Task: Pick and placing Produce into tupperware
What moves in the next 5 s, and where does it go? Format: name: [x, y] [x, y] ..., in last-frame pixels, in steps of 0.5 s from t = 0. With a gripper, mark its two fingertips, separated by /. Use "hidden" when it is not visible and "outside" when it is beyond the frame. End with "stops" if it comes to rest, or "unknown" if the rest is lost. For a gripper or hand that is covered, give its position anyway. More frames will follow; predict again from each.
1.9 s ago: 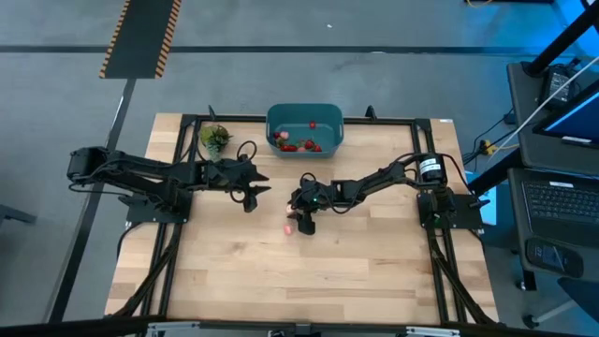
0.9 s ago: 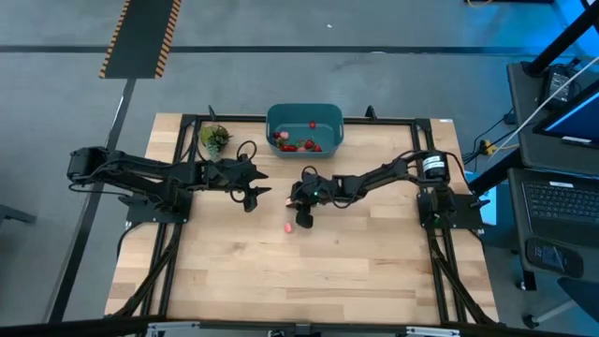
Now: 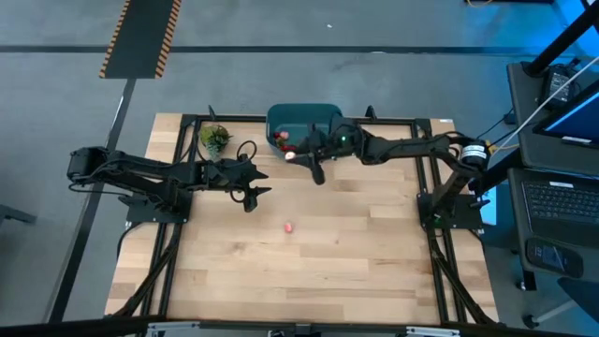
pale pink strawberry: [290, 155] [292, 139] [293, 122] hidden hidden hidden hidden [282, 142] stops
robot's right gripper: [287, 159]/[286, 153] [294, 159]/[292, 154] [289, 128]/[290, 123] [285, 132]/[288, 129] [280, 140]/[283, 138] [280, 140]/[285, 136] [284, 138]/[289, 133] [301, 146]/[304, 137] [324, 166]/[326, 155] [348, 205]/[350, 194] [330, 229]/[330, 218]

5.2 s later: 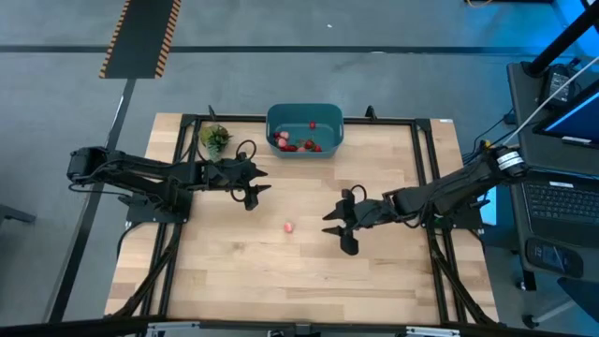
pink strawberry: [288, 227] [288, 227] [288, 227] [288, 228] [288, 228] [287, 228] [286, 211] [287, 189] [293, 160] [294, 137] [287, 123]
robot's right gripper: [324, 231]/[324, 220] [304, 228]/[304, 217] [283, 236]/[283, 220] [282, 239]/[282, 223] [284, 236]/[284, 221] [285, 235]/[285, 223] [282, 226]/[283, 219] [281, 190]/[282, 183] [285, 159]/[288, 152] [292, 142]/[295, 136] [279, 119]/[283, 114]

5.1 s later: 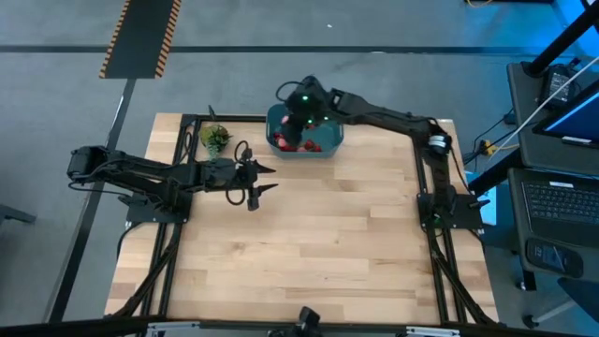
pink strawberry: [285, 120] hidden hidden hidden hidden [313, 142] [314, 141] [315, 139] hidden hidden [315, 139]
robot's left gripper: [276, 172]/[278, 184] [275, 173]/[277, 185] [275, 173]/[277, 185] [275, 173]/[276, 185] [274, 174]/[276, 185] [274, 174]/[276, 186] [274, 174]/[275, 186] [273, 174]/[276, 186] [273, 175]/[275, 186] [273, 178]/[275, 189] [247, 168]/[247, 180]
robot's right gripper: [281, 124]/[285, 119] [297, 139]/[302, 135] [308, 140]/[312, 137] [308, 144]/[312, 141] [308, 145]/[314, 142] [304, 141]/[312, 137] [299, 137]/[306, 131] [303, 147]/[309, 138] [314, 156]/[317, 144] [322, 158]/[326, 146] [351, 178]/[352, 164]

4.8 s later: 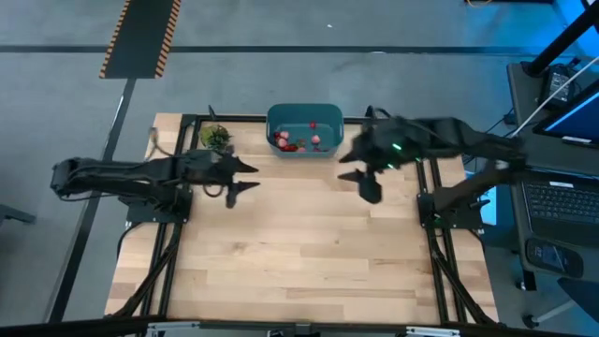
robot's left gripper: [261, 172]/[262, 184] [228, 163]/[229, 175] [223, 163]/[223, 175] [235, 172]/[236, 183] stops
robot's right gripper: [338, 176]/[339, 162] [368, 181]/[367, 167] [373, 191]/[372, 178] [369, 194]/[369, 181] stops

